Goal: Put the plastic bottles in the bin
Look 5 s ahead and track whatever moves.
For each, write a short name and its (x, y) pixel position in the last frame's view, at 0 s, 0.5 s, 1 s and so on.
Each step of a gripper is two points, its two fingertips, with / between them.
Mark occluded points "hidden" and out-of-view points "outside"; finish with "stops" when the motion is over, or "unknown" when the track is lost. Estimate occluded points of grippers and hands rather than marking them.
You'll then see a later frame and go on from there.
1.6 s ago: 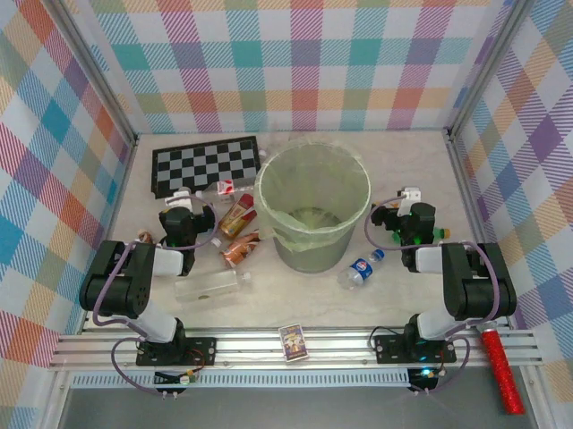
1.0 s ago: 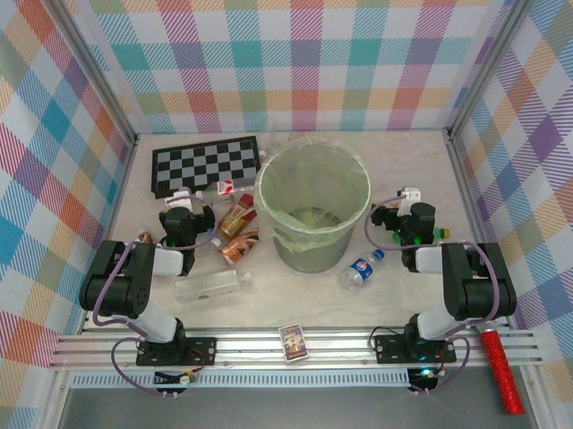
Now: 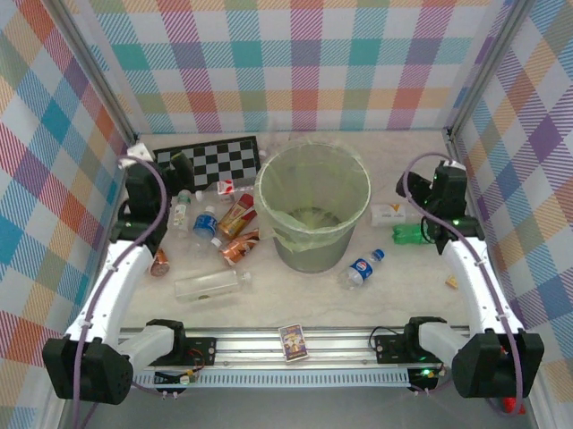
green plastic bottle: (419, 234) (419, 234) (419, 235) (422, 229) (414, 191) (359, 162) (308, 190) (311, 210) (308, 216) (306, 222) (304, 226)
robot's left gripper: (149, 174)/(179, 159) (226, 168)/(251, 164) (257, 186)/(278, 185) (263, 189)/(278, 188) (265, 190)/(278, 189) (270, 186)/(282, 186) (268, 185)/(279, 184) stops
robot's right gripper: (408, 180)/(438, 195) (420, 217)/(436, 241) (411, 223)/(424, 246) (410, 229)/(418, 243) (425, 185)/(436, 199) (330, 151)/(346, 155) (303, 202)/(320, 200) (300, 214)/(323, 212) (310, 187)/(339, 187) (400, 174)/(423, 191) (403, 191)/(422, 216)

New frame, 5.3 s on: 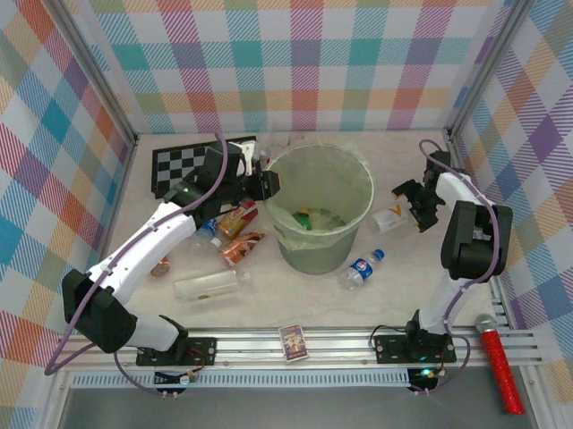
bottle with white and orange label: (396, 215) (397, 217) (406, 204) (400, 149) (314, 176) (315, 214) (320, 227) stops
robot's right gripper: (398, 200)/(415, 224) (399, 206)/(410, 224) (405, 192)/(418, 206) (397, 133)/(411, 144) (302, 166)/(321, 167) (302, 211)/(320, 210) (295, 206)/(323, 205) (336, 160)/(367, 165) (389, 217)/(413, 239) (370, 256)/(385, 277) (356, 254)/(372, 275)

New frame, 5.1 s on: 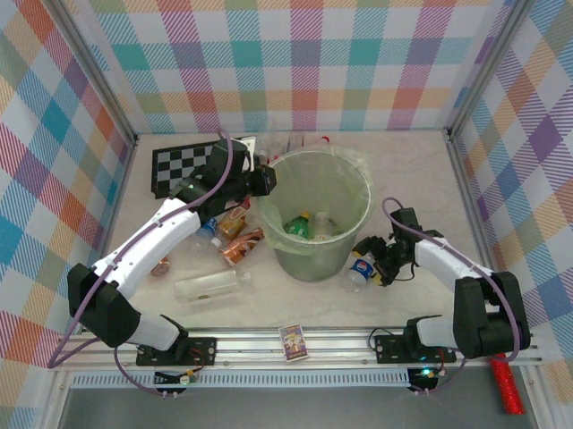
green plastic bottle: (297, 230) (297, 230) (297, 230) (298, 229) (298, 228) (298, 227) (298, 227) (299, 225) (316, 220) (338, 220) (348, 222)
bottle with white and orange label: (322, 230) (322, 230) (322, 230) (323, 229) (324, 228) (325, 227) (325, 227) (326, 226) (343, 222) (365, 223) (374, 225)
Pepsi bottle with blue label: (361, 270) (365, 270) (394, 250) (362, 208) (330, 165) (308, 219) (306, 229) (310, 231) (328, 226) (349, 228) (357, 231)
bin with green liner: (314, 213) (314, 213) (314, 212) (315, 210) (315, 209) (315, 208) (315, 208) (316, 207) (339, 204) (364, 206) (376, 210)
robot's left gripper: (268, 176)/(273, 176) (269, 176)/(273, 176) (269, 176)/(274, 176) (271, 174)/(275, 174) (272, 174)/(276, 173) (272, 173)/(275, 173) (272, 173)/(276, 172) (272, 173)/(276, 172) (299, 163)/(303, 162) (331, 163)/(337, 163) (314, 157)/(342, 165)
robot's right gripper: (355, 256)/(371, 275) (361, 259)/(373, 271) (393, 235)/(405, 247) (415, 159)/(428, 169) (320, 156)/(335, 159) (298, 213)/(314, 215) (292, 219)/(316, 222) (297, 196)/(328, 198) (374, 158)/(405, 170) (391, 169)/(420, 186) (392, 171)/(419, 188)

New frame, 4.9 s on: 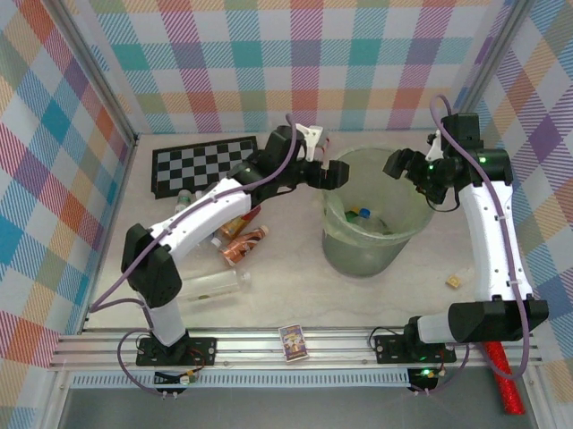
clear bottle with red cap: (312, 160) (312, 160) (312, 159) (312, 157) (310, 151) (307, 138) (297, 121) (302, 121) (313, 129) (343, 127) (377, 138)
robot's left gripper: (319, 164)/(347, 171) (285, 115)/(309, 119) (299, 145)/(317, 148) (304, 159)/(318, 163) (304, 168)/(315, 171) (302, 168)/(312, 170) (287, 129)/(298, 131) (292, 144)/(300, 147) (302, 151)/(309, 155) (299, 151)/(312, 156) (283, 143)/(300, 145)
robot's right gripper: (390, 171)/(418, 188) (389, 170)/(415, 188) (387, 148)/(409, 163) (385, 152)/(406, 168) (384, 151)/(405, 167) (386, 151)/(407, 167) (379, 132)/(398, 150) (316, 105)/(336, 120) (312, 107)/(325, 116) (319, 105)/(326, 111) (380, 109)/(390, 112)

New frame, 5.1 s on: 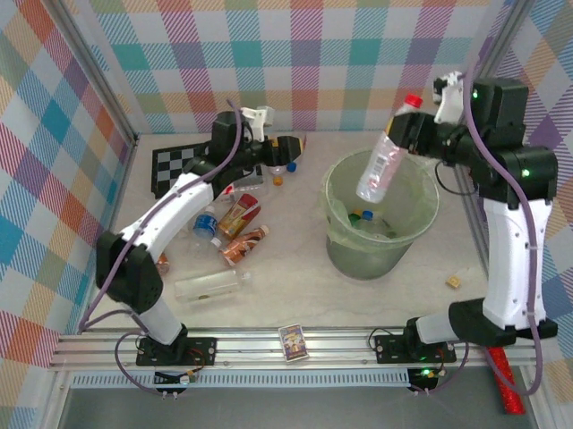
Pepsi bottle with blue label: (360, 232) (361, 235) (361, 243) stops
clear bottle with red cap: (388, 151) (382, 206) (379, 226) (380, 234) stops
square bottle with blue cap: (295, 150) (295, 150) (295, 150) (295, 150) (302, 151) (305, 154) (304, 157) (304, 157) (304, 157) (304, 159) (293, 151)
robot's left gripper: (281, 144)/(300, 144) (281, 148)/(300, 149) (287, 142)/(307, 143) (286, 146)/(308, 148) (289, 149)/(307, 150) (294, 155)/(310, 156) (296, 160)/(306, 160) (290, 163)/(308, 163) (294, 165)/(318, 167) (296, 171)/(309, 173) (285, 163)/(299, 164)
robot's right gripper: (390, 125)/(401, 128) (379, 188)/(390, 191) (372, 210)/(390, 215) (371, 191)/(397, 197) (372, 190)/(397, 196) (370, 193)/(395, 200) (373, 192)/(398, 199) (370, 189)/(394, 196) (369, 187)/(393, 195) (369, 186)/(393, 194) (360, 158)/(381, 169)

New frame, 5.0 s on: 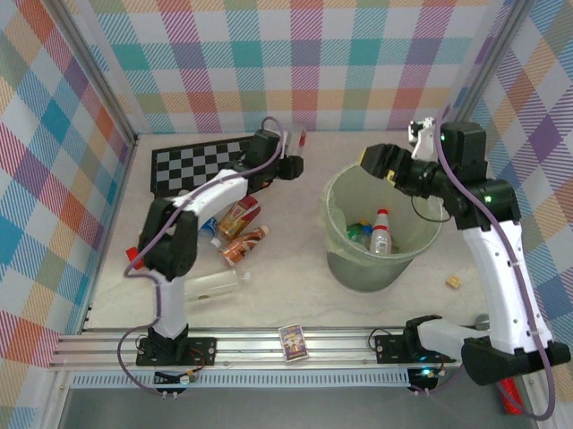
clear bottle with red cap: (381, 238) (381, 238) (381, 238) (381, 238) (381, 239) (381, 241) (380, 245) (380, 251) stops
square bottle with blue cap: (293, 151) (285, 134) (292, 140) (302, 139) (323, 160) (349, 197) (368, 229) (360, 234) (355, 232) stops
robot's left gripper: (285, 163)/(300, 165) (280, 154)/(293, 157) (290, 161)/(301, 166) (287, 162)/(303, 169) (272, 165)/(295, 170) (259, 157)/(284, 156) (262, 148)/(286, 148) (263, 158)/(286, 158) (264, 157)/(285, 157) (267, 161)/(288, 163) (271, 167)/(287, 170)
robot's right gripper: (361, 159)/(381, 170) (311, 123)/(335, 135) (287, 123)/(308, 132) (295, 123)/(310, 130) (359, 104)/(374, 109) (387, 171)/(403, 175) (366, 212)/(383, 218) (362, 212)/(389, 222) (376, 204)/(405, 214) stops

